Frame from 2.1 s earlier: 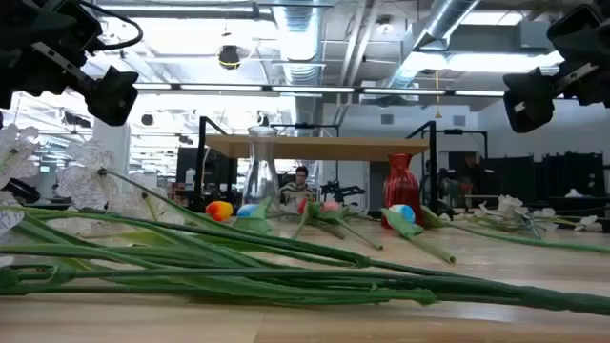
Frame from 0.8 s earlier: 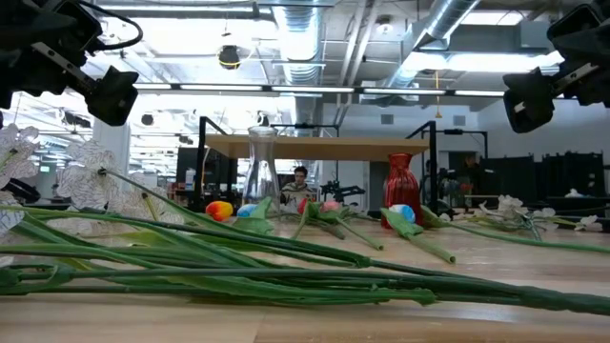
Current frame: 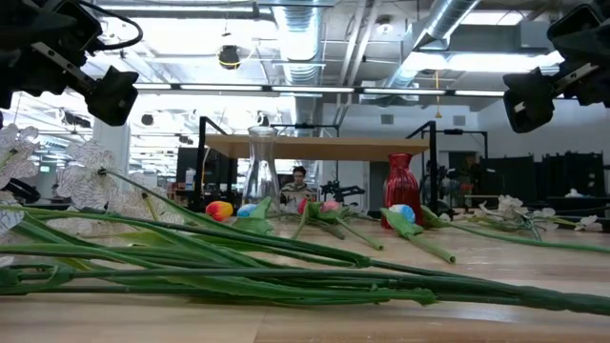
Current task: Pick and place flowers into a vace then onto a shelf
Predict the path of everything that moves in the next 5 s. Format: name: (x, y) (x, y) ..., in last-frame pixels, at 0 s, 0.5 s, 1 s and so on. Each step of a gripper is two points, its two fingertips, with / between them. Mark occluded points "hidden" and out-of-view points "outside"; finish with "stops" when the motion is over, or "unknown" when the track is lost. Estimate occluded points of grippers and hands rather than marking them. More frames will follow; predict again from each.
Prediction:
robot's left gripper: (135, 77)/(75, 27) (135, 77)/(75, 27) (155, 90)/(119, 47) (166, 104)/(154, 59) (167, 109)/(160, 65) (167, 110)/(160, 64) (167, 110)/(160, 64) (167, 111)/(164, 64) (167, 111)/(164, 64) (166, 115)/(163, 68) (162, 116)/(156, 67)
robot's right gripper: (554, 45)/(506, 79) (554, 45)/(506, 79) (554, 45)/(506, 79) outside/(500, 6) (483, 33)/(476, 68) (486, 5)/(480, 40) (464, 9)/(472, 42) (489, 48)/(511, 78) (487, 85)/(520, 107) (484, 148)/(533, 159) (496, 184)/(550, 188)

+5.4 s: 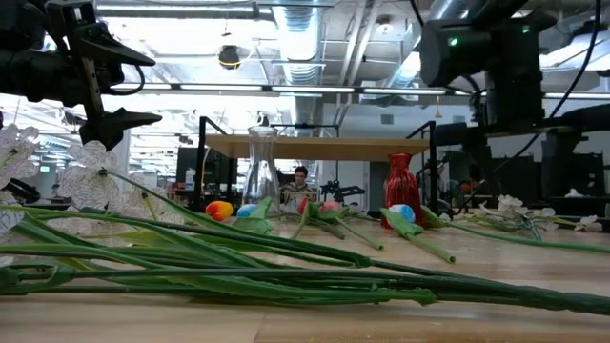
small white flower bunch: (523, 216) (523, 216) (523, 216) (521, 214) (516, 207) (510, 200) (492, 145) (459, 45) (438, 10) (429, 11) (423, 23)
robot's right gripper: (495, 200)/(544, 198) (511, 208)/(555, 202) (499, 230)/(545, 230) (503, 233)/(540, 233) (525, 233)/(528, 233) (532, 215)/(533, 215) (494, 130)/(494, 130) (456, 54)/(456, 54) outside outside (423, 30)/(423, 30)

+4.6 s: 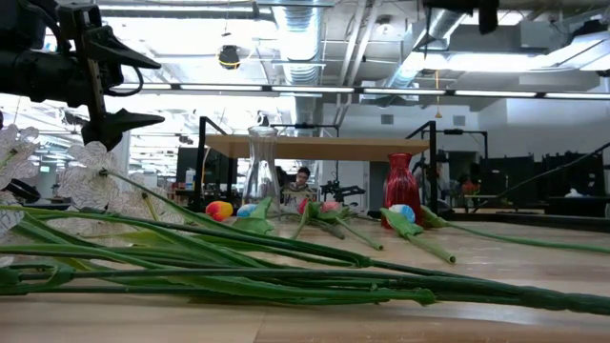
small white flower bunch: (427, 11) (422, 26) (417, 40) (406, 55) (399, 76) (394, 92) (394, 96) (394, 99) (399, 104) (410, 108) (417, 108)
robot's right gripper: (423, 2)/(423, 2) (422, 37)/(422, 37) (413, 65)/(413, 65) (403, 82)/(403, 82) (398, 104)/(398, 104) (394, 125)/(395, 126) (392, 133)/(393, 133) (388, 131)/(393, 134) (387, 133)/(395, 138) (398, 134)/(406, 138) (410, 135)/(418, 140)

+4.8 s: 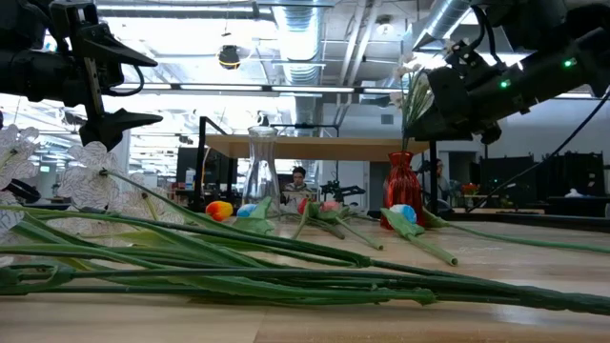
small white flower bunch: (416, 108) (418, 108) (418, 108) (418, 108) (418, 108) (416, 108) (410, 108) (404, 108) stops
red tulip: (478, 230) (478, 230) (478, 230) (478, 230) (478, 230) (478, 231) (478, 228) (478, 226) (488, 216) (504, 200) (500, 147)
red ribbed vase: (401, 191) (401, 191) (401, 191) (401, 191) (401, 191) (399, 191) (395, 191) (391, 191) stops
robot's right gripper: (406, 134)/(414, 138) (425, 139)/(431, 145) (454, 161)/(460, 169) (453, 191)/(463, 200) (450, 225)/(460, 231) (449, 234)/(454, 236) (450, 233)/(451, 233) (450, 231)/(450, 231) (486, 207)/(486, 207) (548, 188)/(548, 188) (584, 109)/(584, 109)

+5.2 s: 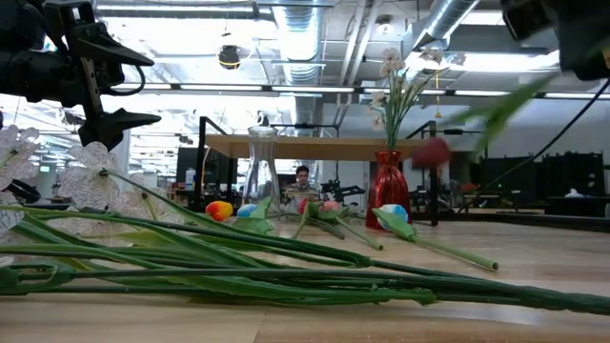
red tulip: (493, 116) hidden hidden (436, 10) (387, 11) (374, 15) (347, 24) (339, 30) (352, 23) (381, 15) (398, 10)
robot's left gripper: (160, 119)/(153, 69) (160, 119)/(153, 69) (160, 119)/(153, 69) (160, 119)/(153, 69) (160, 119)/(154, 70) (160, 119)/(153, 70) (160, 119)/(153, 70) (160, 119)/(153, 70) (161, 117)/(155, 67) (171, 76)/(161, 23) (161, 12)/outside
robot's right gripper: (569, 65)/(569, 65) outside outside outside outside outside (338, 21)/(338, 21) (338, 33)/(338, 33) (342, 7)/(342, 7) outside outside

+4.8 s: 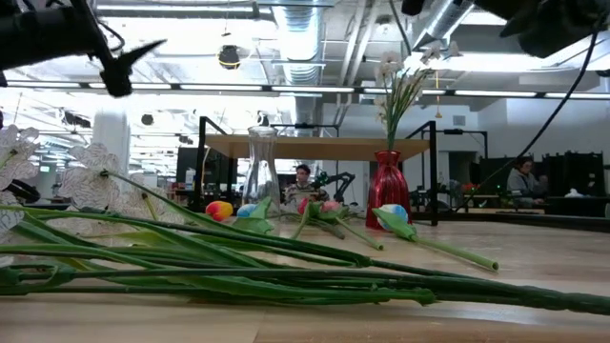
red tulip: (396, 11) (401, 9) (400, 5) (400, 3) (401, 7) (401, 9) (401, 9) (388, 10) (372, 11) (360, 14) (353, 17)
robot's left gripper: (168, 37)/outside outside outside outside outside outside outside outside outside outside outside

